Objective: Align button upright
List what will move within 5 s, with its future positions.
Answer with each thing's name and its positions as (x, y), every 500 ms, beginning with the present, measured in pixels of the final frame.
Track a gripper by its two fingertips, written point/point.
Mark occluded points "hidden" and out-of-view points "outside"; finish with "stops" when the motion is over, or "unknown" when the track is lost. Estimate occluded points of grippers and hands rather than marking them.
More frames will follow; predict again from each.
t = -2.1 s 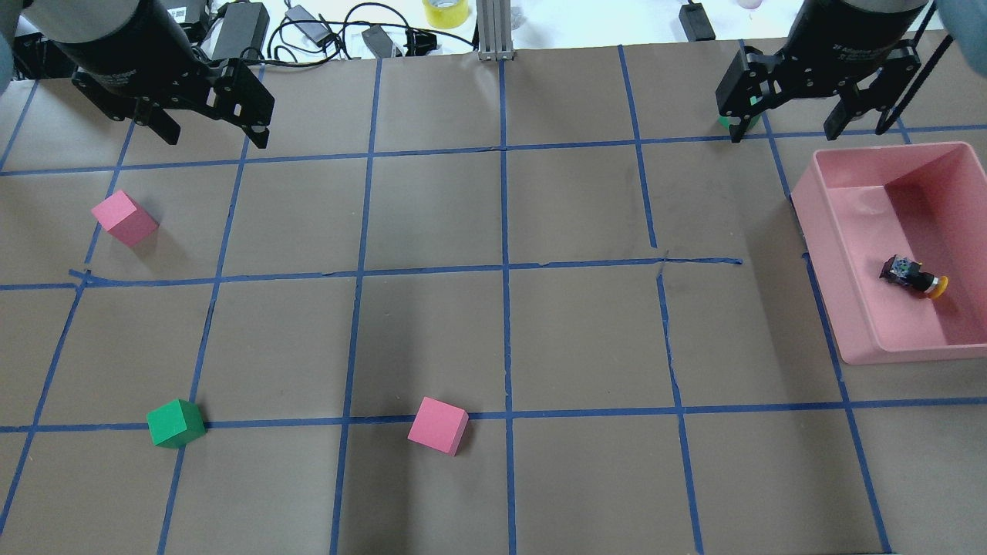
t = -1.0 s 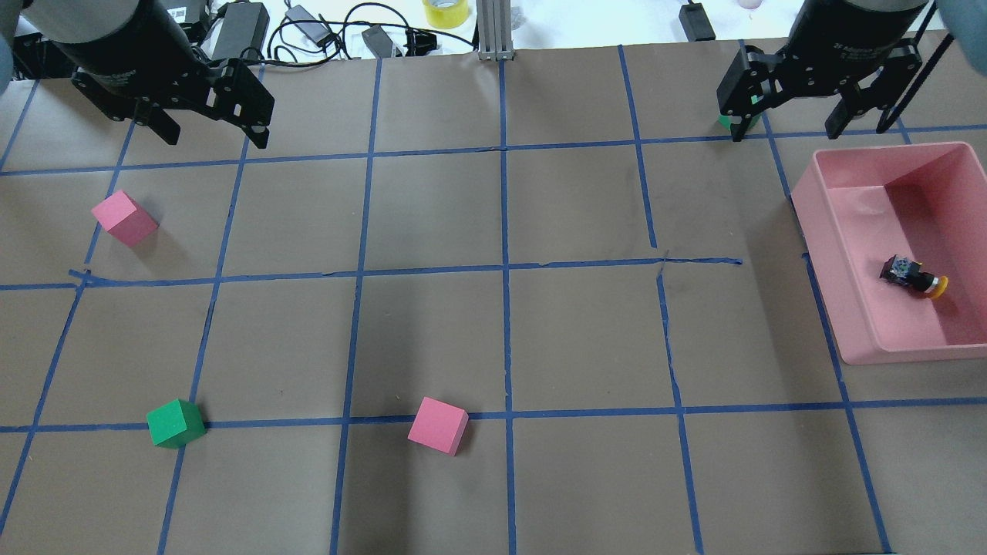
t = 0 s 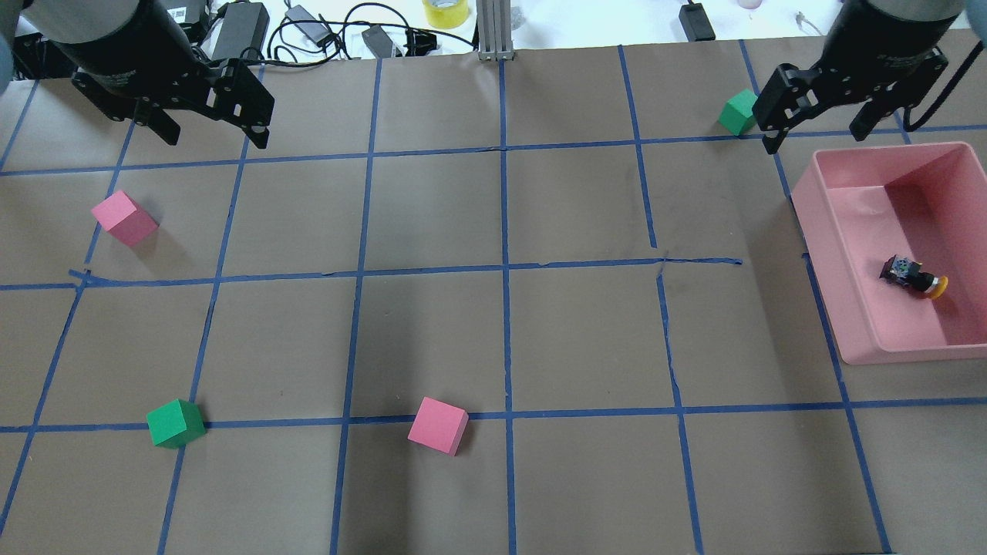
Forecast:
black push button with yellow cap: (913, 277) (913, 277) (913, 277) (913, 277) (913, 277) (913, 277) (913, 277) (914, 277) (921, 277) (928, 276) (941, 265)
robot's right gripper: (771, 147)/(852, 135) (869, 148)/(933, 118) (929, 181)/(975, 143) (933, 204)/(971, 164) (925, 218)/(952, 176) (917, 237)/(938, 195) (913, 266)/(930, 226) (910, 277)/(925, 237) (908, 283)/(922, 245) (916, 282)/(923, 262) (929, 269)/(938, 249)

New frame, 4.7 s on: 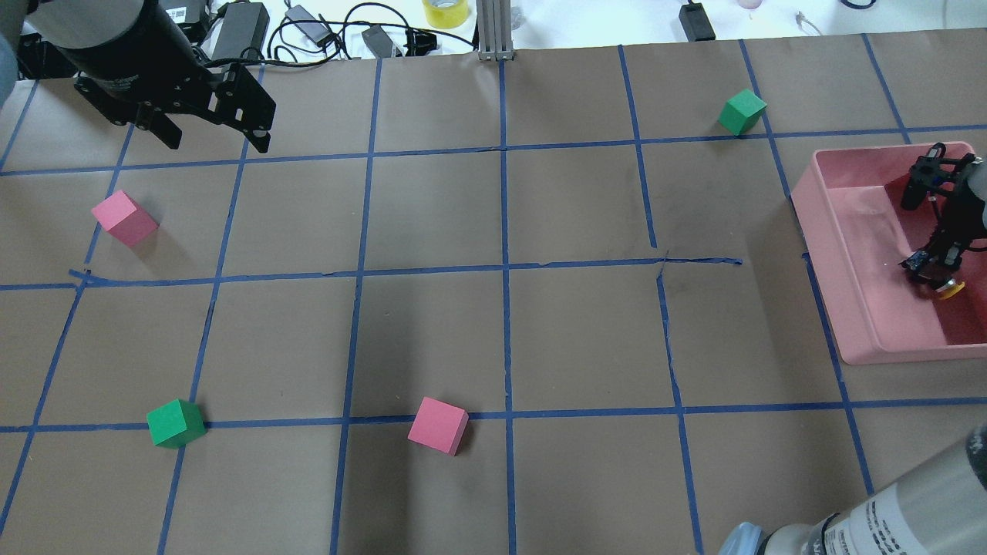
black push button with yellow cap: (931, 276) (948, 258) (962, 222) (927, 172) (786, 167) (644, 164) (593, 179) (543, 195) (502, 209) (491, 218) (492, 219)
robot's right gripper: (920, 279)/(928, 259) (934, 261)/(945, 241) (950, 225)/(964, 204) (912, 171)/(931, 151) (759, 152)/(785, 140) (631, 156)/(657, 150) (548, 181)/(571, 174) (506, 191)/(529, 186) (490, 201)/(512, 197) (479, 213)/(501, 210) (477, 214)/(500, 210)

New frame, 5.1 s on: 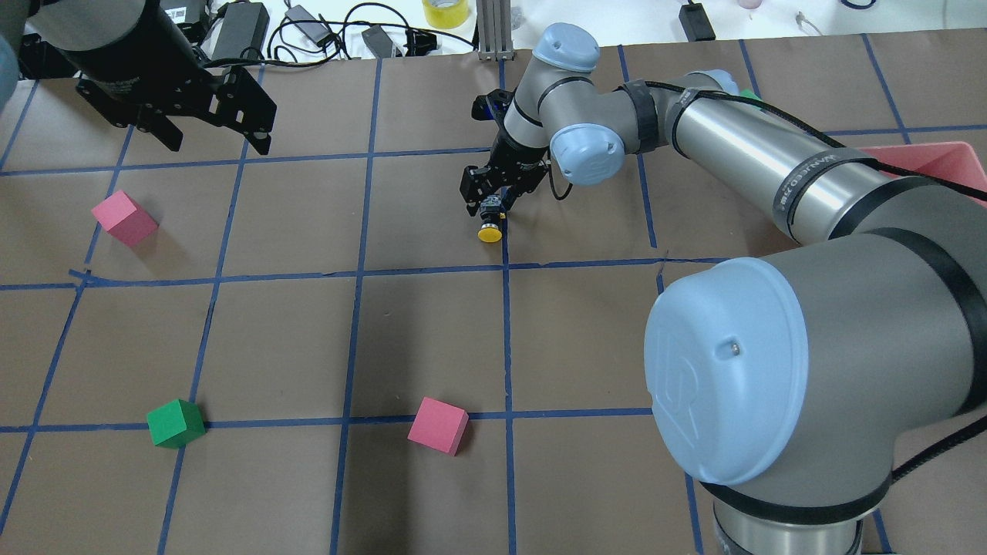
robot's left gripper: (183, 145)/(264, 147) (183, 147)/(264, 149) (193, 157)/(273, 159) (231, 185)/(306, 188) (322, 207)/(390, 209) (379, 221)/(440, 225) (419, 236)/(476, 238) (442, 248)/(494, 249) (462, 251)/(510, 249) (471, 237)/(516, 236) (475, 235)/(515, 235)
robot's right gripper: (476, 212)/(501, 208) (468, 201)/(513, 194) (505, 184)/(555, 170) (596, 168)/(655, 157) (688, 140)/(758, 135) (715, 125)/(791, 119) (717, 122)/(795, 113) (693, 130)/(771, 117) stops

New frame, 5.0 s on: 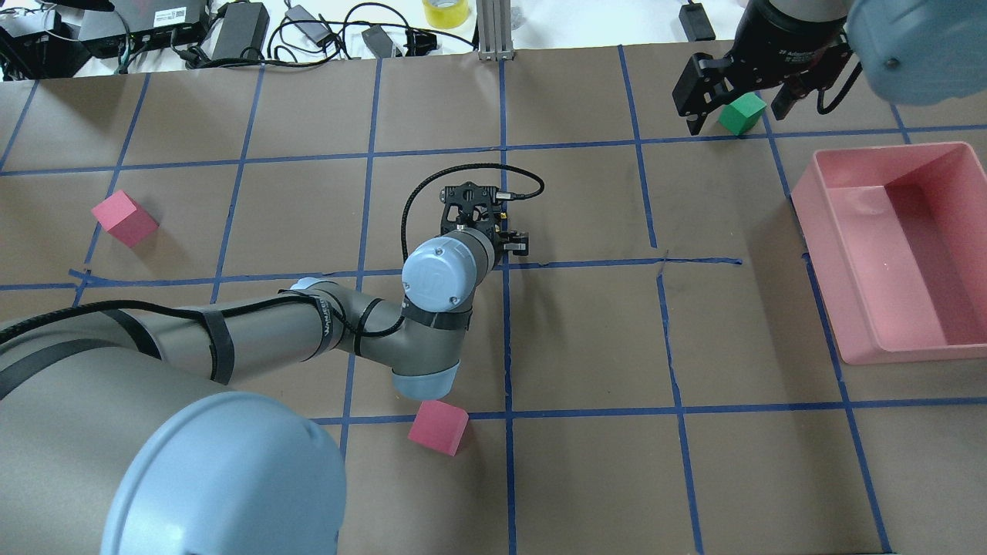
black push button with yellow cap: (492, 219) (492, 217) (491, 209) (490, 199) (490, 226) (492, 244) (494, 243) stops
robot's left gripper: (475, 235)/(515, 235) (484, 233)/(508, 234) (484, 221)/(507, 222) (480, 207)/(504, 207) (482, 223)/(507, 222) (482, 262)/(507, 258) (488, 250)/(512, 244) (482, 249)/(505, 241) (488, 256)/(511, 247) (483, 257)/(515, 244) (464, 250)/(517, 228)
robot's right gripper: (695, 128)/(773, 114) (695, 127)/(773, 113) (697, 123)/(776, 110) (700, 127)/(778, 115) (703, 123)/(783, 111) (702, 122)/(782, 110) (703, 121)/(783, 109) (704, 119)/(784, 106) (704, 119)/(784, 107) (703, 146)/(783, 135) (704, 160)/(784, 149)

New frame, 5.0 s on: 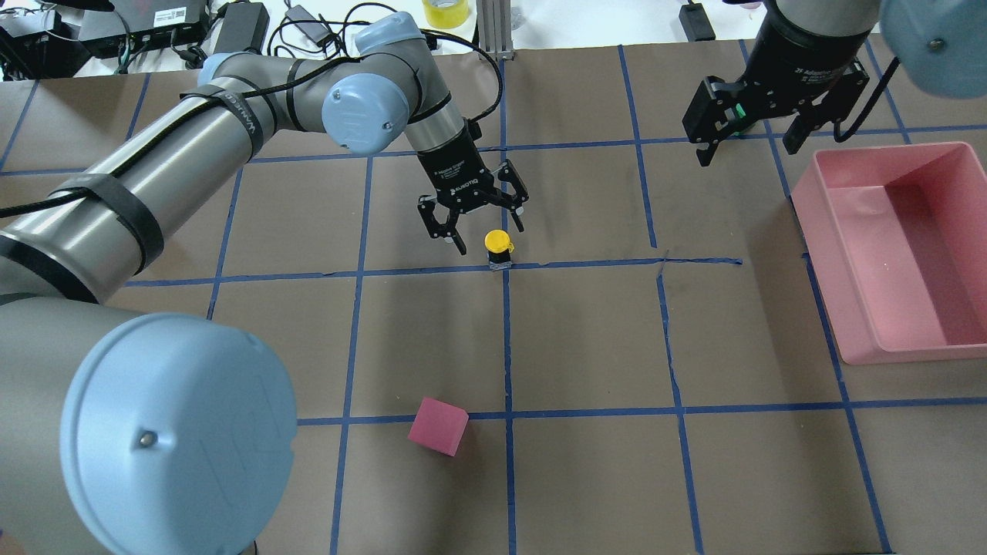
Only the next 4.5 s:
robot's left gripper: (466, 251)/(518, 229) (410, 235)/(471, 220) (316, 209)/(386, 209) (242, 174)/(314, 172) (237, 170)/(313, 169) stops
robot's right gripper: (704, 160)/(784, 149) (706, 161)/(786, 150) (698, 169)/(780, 162) (683, 173)/(765, 173) stops

